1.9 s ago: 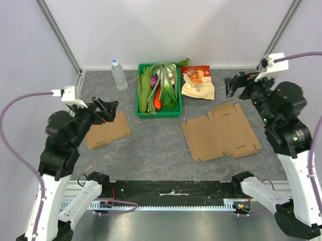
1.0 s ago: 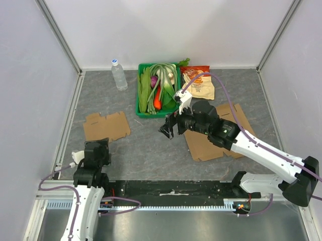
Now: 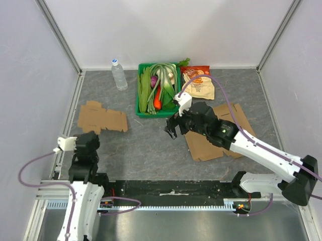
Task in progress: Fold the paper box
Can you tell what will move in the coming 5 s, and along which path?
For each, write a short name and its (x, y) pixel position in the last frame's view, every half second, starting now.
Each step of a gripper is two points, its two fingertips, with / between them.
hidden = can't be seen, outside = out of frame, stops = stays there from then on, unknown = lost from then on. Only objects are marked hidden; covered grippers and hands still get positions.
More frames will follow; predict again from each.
small cardboard box blank: (102, 118) (137, 101) (154, 121) (163, 132) (166, 135) (167, 133) (167, 131) (167, 131) (166, 131) (167, 128) (168, 131)
robot's left gripper: (92, 132)/(92, 132) (107, 106)/(107, 106) (135, 115)/(135, 115) (142, 123)/(142, 123) (143, 125)/(143, 125) (140, 104)/(146, 109) (154, 104)/(161, 108) (157, 105)/(163, 109) (160, 109)/(164, 112) (145, 112)/(154, 117) (144, 126)/(155, 131)
robot's right gripper: (165, 127)/(178, 117) (166, 104)/(177, 88) (175, 116)/(183, 96) (166, 128)/(167, 113) (165, 120)/(165, 118) (167, 118)/(167, 118) (165, 114)/(165, 114) (165, 114)/(165, 114) (165, 113)/(165, 113) (169, 111)/(169, 111) (170, 112)/(170, 112)

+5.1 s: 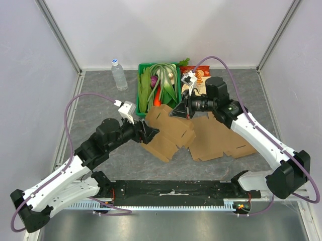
small cardboard box blank: (168, 132) (166, 131) (166, 131) (167, 132) (168, 144) (169, 152) (167, 151) (164, 150) (164, 150) (165, 149) (164, 146)
robot's left gripper: (147, 124)/(158, 129) (147, 121)/(159, 125) (144, 118)/(157, 122) (150, 122)/(158, 125) (145, 129)/(155, 132) (143, 134)/(154, 135) (145, 131)/(154, 131) (154, 123)/(158, 123) (151, 128)/(155, 129) (154, 130)/(154, 130) (152, 126)/(152, 126)
robot's right gripper: (170, 113)/(170, 113) (169, 112)/(169, 112) (168, 112)/(168, 112) (169, 112)/(169, 112) (166, 122)/(166, 122) (169, 135)/(169, 135) (165, 133)/(165, 133) (162, 133)/(162, 133) (162, 132)/(162, 132) (162, 132)/(163, 130) (169, 123)/(185, 121)

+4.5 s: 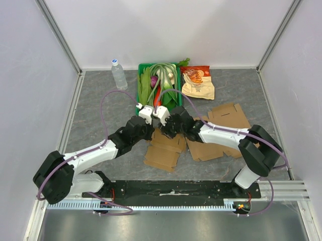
small cardboard box blank: (165, 149) (164, 146) (163, 144) (163, 143) (163, 143) (163, 142) (165, 140) (164, 140) (165, 141) stops
robot's left gripper: (154, 129)/(154, 129) (152, 126)/(152, 126) (149, 126)/(149, 126) (150, 125)/(150, 125) (150, 125)/(150, 125) (150, 125)/(150, 125) (142, 126)/(152, 129) (132, 130)/(143, 130) (136, 129)/(139, 129) (145, 132)/(147, 131) (148, 140)/(152, 140)
robot's right gripper: (162, 132)/(164, 128) (169, 121)/(184, 121) (170, 121)/(172, 128) (167, 123)/(168, 127) (166, 122)/(167, 126) (165, 123)/(166, 125) (165, 127)/(165, 127) (165, 127)/(165, 127) (164, 127)/(164, 127) (164, 128)/(164, 128) (168, 135)/(168, 135)

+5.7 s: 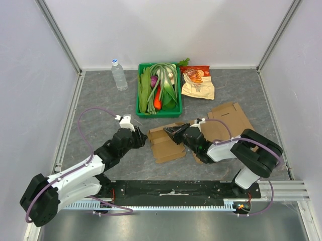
robot's left gripper: (141, 136)/(146, 136) (140, 136)/(147, 136) (143, 133)/(149, 133) (147, 139)/(152, 139) (150, 138)/(155, 138) (152, 134)/(155, 134) (153, 130)/(153, 130) (151, 133)/(151, 133) (149, 135)/(153, 134) (148, 136)/(157, 137) (154, 134)/(157, 134)

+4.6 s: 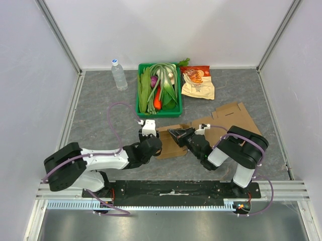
small cardboard box blank: (170, 141) (170, 141) (169, 141) (165, 141) (162, 141) (159, 141) stops
robot's left gripper: (150, 137)/(157, 137) (154, 135)/(155, 135) (154, 132)/(154, 132) (141, 139)/(151, 138) (137, 133)/(148, 132) (136, 130)/(147, 130) (137, 135)/(145, 135) (138, 138)/(145, 138) (141, 136)/(146, 136) (143, 135)/(144, 135) (144, 134)/(144, 134)
robot's right gripper: (169, 129)/(169, 129) (168, 129)/(168, 129) (169, 129)/(169, 129) (163, 127)/(163, 127) (157, 129)/(158, 129) (162, 132)/(171, 133) (168, 129)/(174, 126) (166, 129)/(174, 127) (165, 125)/(173, 125) stops

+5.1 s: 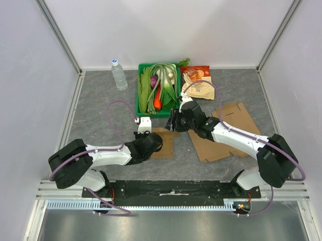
robot's left gripper: (144, 134)/(144, 134) (143, 134)/(143, 134) (142, 134)/(142, 134) (141, 134)/(141, 134) (141, 135)/(141, 135) (140, 135)/(140, 135) (139, 136)/(139, 136) stops
robot's right gripper: (165, 127)/(173, 126) (163, 128)/(169, 128) (163, 129)/(170, 128) (164, 129)/(166, 129) (164, 130)/(164, 130) (170, 136)/(172, 136) (175, 137)/(175, 137) (171, 135)/(171, 135) (170, 133)/(170, 133) (165, 133)/(165, 133) (162, 134)/(162, 134)

